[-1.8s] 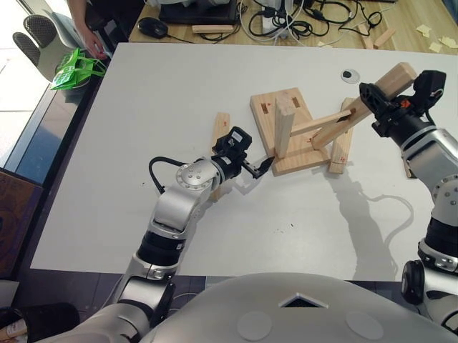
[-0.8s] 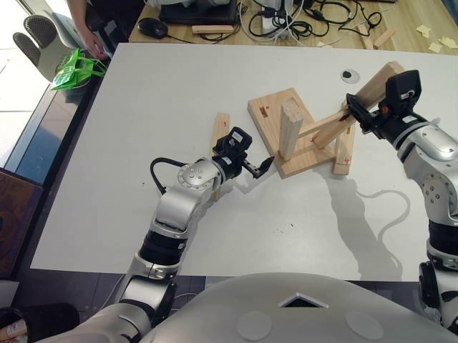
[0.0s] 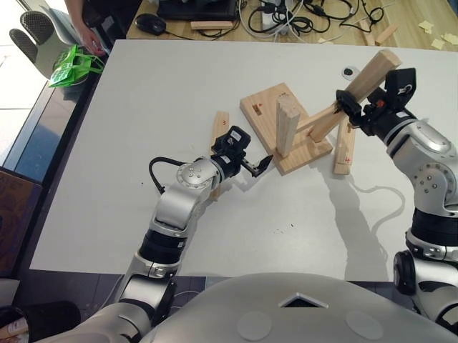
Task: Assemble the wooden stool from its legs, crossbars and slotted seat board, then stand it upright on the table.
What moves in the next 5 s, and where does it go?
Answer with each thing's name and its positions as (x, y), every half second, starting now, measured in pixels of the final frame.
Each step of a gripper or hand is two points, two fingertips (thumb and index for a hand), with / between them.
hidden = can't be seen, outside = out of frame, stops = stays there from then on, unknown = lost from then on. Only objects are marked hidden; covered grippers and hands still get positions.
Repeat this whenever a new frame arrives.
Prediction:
wooden stool seat with two legs and crossbar: (306, 119) (300, 116) (298, 118) (292, 113) (292, 113) (295, 116) (301, 115) (304, 112) (308, 109) stops
left gripper: (238, 133)/(273, 155) (236, 133)/(272, 156) (235, 135)/(271, 158) (229, 137)/(265, 160) (235, 136)/(270, 159) (235, 136)/(269, 159) (245, 118)/(283, 146) (291, 116)/(322, 151) (341, 76)/(384, 127) (277, 22)/(343, 43) (154, 0)/(252, 0)
right gripper: (337, 91)/(359, 89) (335, 76)/(357, 76) (323, 93)/(346, 90) (324, 61)/(348, 62) (321, 0)/(347, 0) (286, 99)/(301, 97) (343, 17)/(363, 16) outside outside outside (204, 0)/(222, 0)

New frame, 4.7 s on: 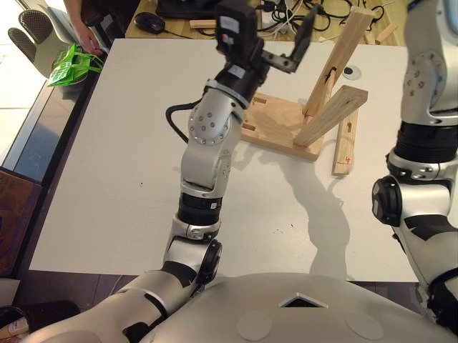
wooden stool seat with two legs and crossbar: (308, 109) (308, 109) (325, 122) (356, 137) (363, 129) (357, 126) (351, 123) (358, 134) (371, 152) (347, 141) (342, 139)
wooden leg marked 4: (346, 135) (346, 135) (356, 137) (376, 138) (386, 137) (386, 137) (386, 137) (388, 135) stops
left gripper: (240, 0)/(316, 5) (137, 6)/(223, 0) (113, 21)/(181, 6) (124, 34)/(185, 18) (138, 41)/(193, 27) (146, 50)/(198, 38) (154, 59)/(203, 50) (162, 61)/(209, 55) (167, 63)/(213, 59) (170, 63)/(216, 60) (170, 63)/(216, 60)
right gripper: outside (216, 37)/(238, 28) (280, 85)/(311, 64) (356, 45)/(394, 33) (369, 4)/(408, 0) outside outside outside (415, 4)/(447, 0) (327, 14)/(342, 8) outside

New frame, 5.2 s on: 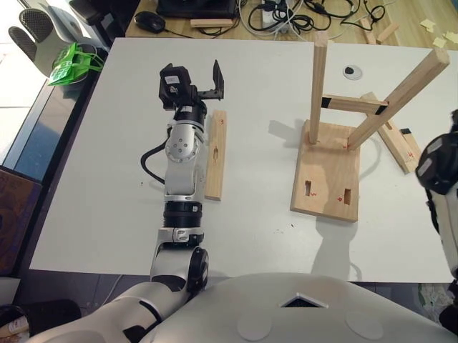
wooden leg marked 4: (389, 132) (388, 131) (385, 130) (383, 128) stops
left gripper: (170, 64)/(216, 59) (157, 71)/(202, 62) (155, 71)/(200, 61) (153, 71)/(198, 61) (155, 72)/(200, 63) (139, 42)/(190, 37) (114, 0)/(175, 0) outside outside outside outside
right gripper: outside outside outside (404, 165)/(412, 163) (406, 168)/(413, 165) (424, 132)/(432, 125) (449, 80)/(457, 67) outside (333, 0)/(347, 0) (304, 0)/(318, 0) (304, 0)/(318, 0)

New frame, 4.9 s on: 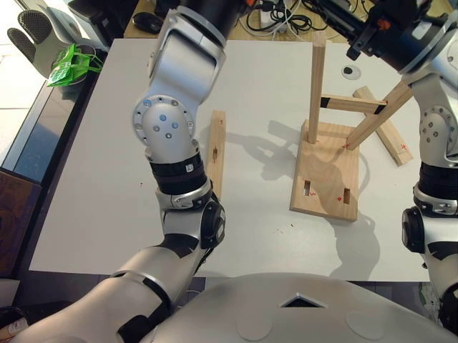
wooden stool seat with two legs and crossbar: (342, 139) (342, 139) (342, 139) (342, 139) (342, 139) (342, 139) (341, 138) (339, 138) (331, 134) (328, 132) (327, 132)
wooden leg marked 3: (216, 155) (216, 155) (216, 155) (216, 155) (216, 154) (217, 154) (226, 141) (237, 126) (241, 121) (245, 117) (246, 115)
wooden crossbar with black ends: hidden hidden hidden hidden hidden (208, 134) (218, 122) (231, 107) (235, 101) (239, 97) (244, 93)
left gripper: outside outside outside outside outside (200, 104)/(209, 114) (212, 93)/(220, 103) (227, 78)/(233, 89) (230, 73)/(237, 83) (234, 67)/(241, 78) (225, 41)/(245, 44)
right gripper: (304, 0)/(318, 0) (302, 0)/(316, 0) (301, 4)/(319, 0) (358, 1)/(385, 0) (396, 37)/(416, 35) (426, 84)/(436, 78) (422, 92)/(431, 84) (410, 90)/(419, 82) (387, 82)/(395, 75) (381, 77)/(389, 69) (380, 75)/(387, 67)

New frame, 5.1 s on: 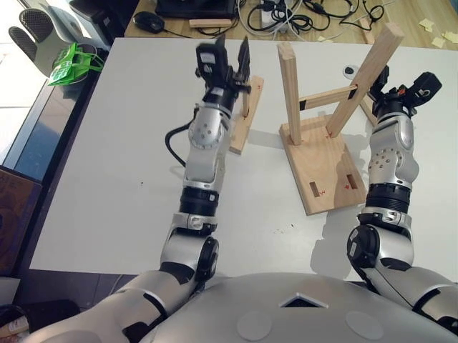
wooden leg marked 3: (245, 114) (245, 115) (245, 114) (245, 114) (251, 114) (255, 114) (255, 114) (256, 114) (256, 114) (249, 112) (226, 95)
wooden crossbar with black ends: (245, 92) (245, 94) (243, 92) (241, 91) (273, 104) (283, 116) (283, 118) (284, 118) (284, 118) (277, 117) (254, 99)
left gripper: (222, 34)/(246, 36) (246, 37)/(268, 44) outside (196, 69)/(216, 70) (242, 95)/(260, 101) (252, 68)/(269, 75) (252, 78)/(266, 85) (254, 98)/(265, 105) (256, 104)/(267, 107) (247, 106)/(257, 105) (223, 92)/(232, 86)
right gripper: (379, 74)/(387, 66) (378, 73)/(386, 65) (397, 73)/(406, 66) (412, 80)/(422, 74) (407, 83)/(417, 77) (406, 82)/(416, 75) (399, 80)/(408, 73) (391, 78)/(400, 70) stops
human hand: outside (95, 43)/(91, 50) (96, 39)/(93, 46) (98, 38)/(94, 44) (99, 38)/(94, 45) (99, 38)/(95, 44) (99, 38)/(95, 44) (99, 37)/(94, 44) (92, 38)/(86, 39) (93, 38)/(88, 42) (94, 38)/(89, 44)

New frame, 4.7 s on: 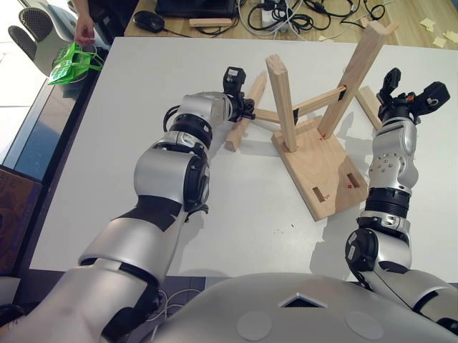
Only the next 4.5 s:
wooden leg marked 3: (246, 111) (205, 74) (147, 11) hidden hidden hidden hidden hidden hidden (318, 9)
wooden crossbar with black ends: (274, 116) (248, 93) hidden hidden hidden hidden hidden hidden hidden hidden
left gripper: (243, 106)/(253, 104) (200, 70)/(209, 65) (135, 0)/(147, 0) outside outside outside outside outside outside outside
right gripper: (389, 76)/(397, 69) (396, 65)/(404, 58) (413, 21)/(421, 12) outside outside outside outside outside outside (329, 0)/(351, 0)
human hand: (93, 38)/(89, 44) (94, 39)/(89, 44) outside outside (97, 35)/(95, 44) (101, 37)/(98, 43) (102, 35)/(98, 41) (101, 32)/(97, 39) (101, 29)/(97, 37) outside

